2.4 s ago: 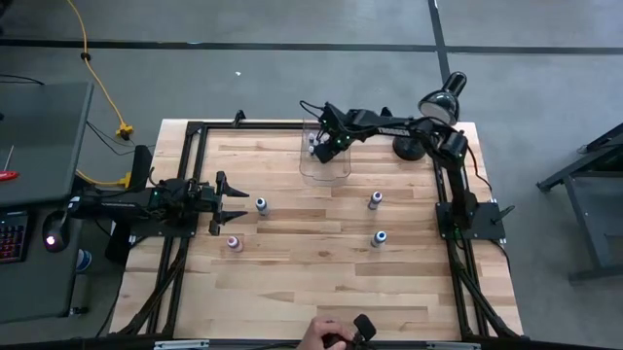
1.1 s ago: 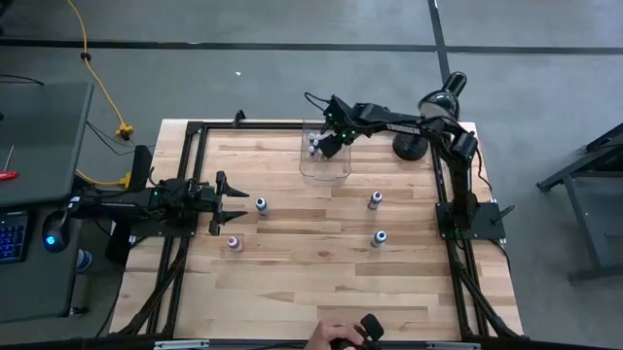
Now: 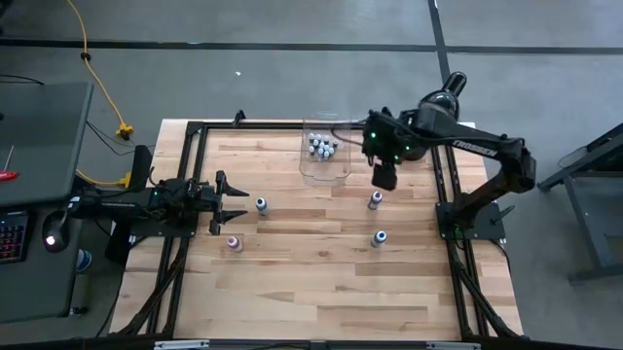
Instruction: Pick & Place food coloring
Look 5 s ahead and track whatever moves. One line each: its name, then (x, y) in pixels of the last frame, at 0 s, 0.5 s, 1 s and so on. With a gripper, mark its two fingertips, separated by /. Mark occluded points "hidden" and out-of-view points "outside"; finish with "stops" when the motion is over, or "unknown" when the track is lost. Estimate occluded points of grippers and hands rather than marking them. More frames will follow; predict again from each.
purple food coloring bottle: (375, 200) (375, 200) (375, 200) (375, 200) (375, 200) (375, 200) (375, 200) (375, 200) hidden (360, 175) (353, 172)
robot's right gripper: (374, 171)/(377, 159) (385, 187)/(390, 175) (377, 193)/(385, 182) (372, 196)/(385, 184) (370, 201)/(384, 192) (371, 199)/(383, 191) (373, 199)/(381, 194) (374, 199)/(380, 195) (374, 196)/(379, 193) (370, 175)/(375, 170) (365, 170)/(369, 165)

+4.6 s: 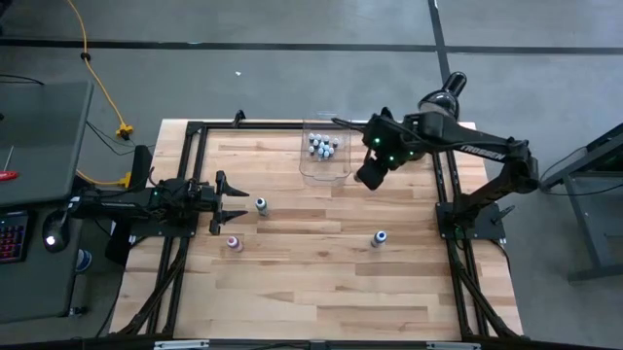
robot's right gripper: (368, 172)/(373, 167) (361, 168)/(365, 163) (339, 155)/(343, 151) (329, 143)/(332, 138) (319, 153)/(321, 147) (314, 160)/(316, 154) (313, 162)/(314, 156) (314, 162)/(318, 149) (313, 153)/(318, 138) (310, 155)/(315, 138) (297, 190)/(295, 172)

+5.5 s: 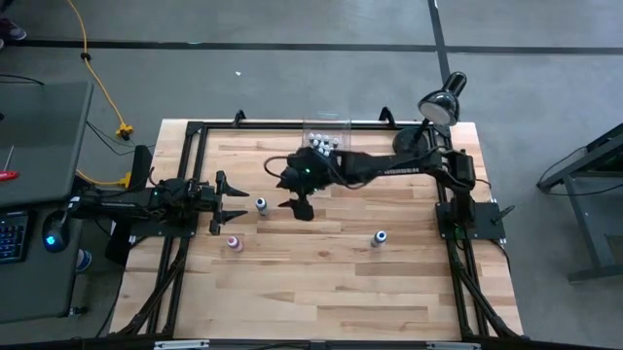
robot's right gripper: (279, 204)/(277, 187) (282, 210)/(281, 193) (278, 212)/(279, 196) (265, 211)/(266, 195) (265, 211)/(268, 195) (262, 214)/(268, 199) (264, 208)/(276, 196) (259, 213)/(270, 200) (256, 211)/(266, 198) (253, 209)/(263, 195) (252, 210)/(261, 196)

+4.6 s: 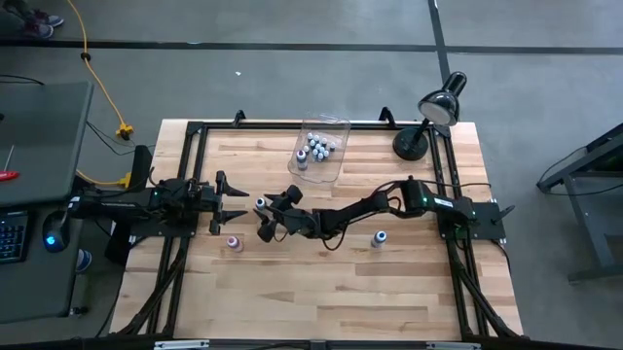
green food coloring bottle: (261, 206) (259, 207) (259, 208) (259, 207) (259, 208) (258, 208) (258, 209) (263, 206) (275, 197) hidden (328, 161)
robot's right gripper: (253, 208)/(264, 195) (249, 212)/(258, 198) (249, 207)/(258, 194) (250, 206)/(255, 199) (250, 207)/(254, 200) (250, 208)/(253, 202) (250, 209)/(253, 203) (254, 212)/(257, 206) (266, 199)/(270, 193) (282, 168)/(288, 162) (315, 159)/(322, 155)

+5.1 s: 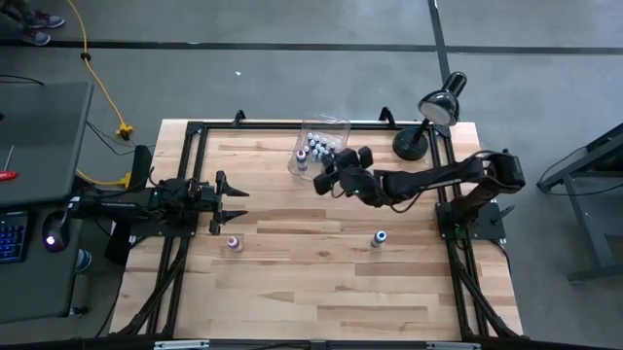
green food coloring bottle: (328, 161) (326, 160) (325, 158) (323, 157) (317, 156) (314, 158) stops
robot's right gripper: (320, 157)/(327, 153) (324, 156)/(330, 152) (318, 151)/(322, 145) (321, 152)/(324, 146) (311, 153)/(314, 148) (307, 156)/(310, 151) (307, 154)/(316, 145) (307, 155)/(317, 143) (310, 168)/(318, 152) (289, 212)/(292, 194) (256, 226)/(258, 208)

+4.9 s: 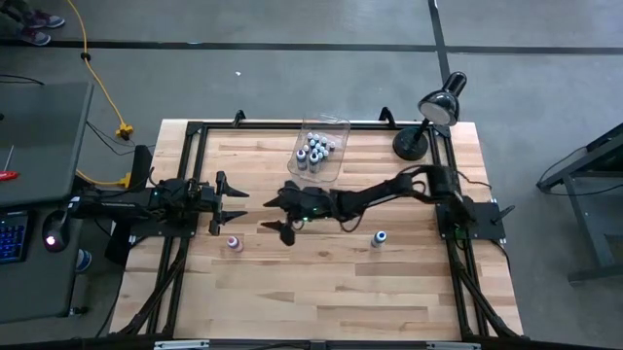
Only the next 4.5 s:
robot's right gripper: (263, 225)/(265, 207) (243, 241)/(245, 222) (243, 246)/(244, 227) (234, 253)/(235, 234) (234, 250)/(235, 231) (231, 251)/(231, 232) (228, 253)/(229, 234) (228, 248)/(229, 234) (229, 245)/(230, 237) (230, 246)/(230, 239)

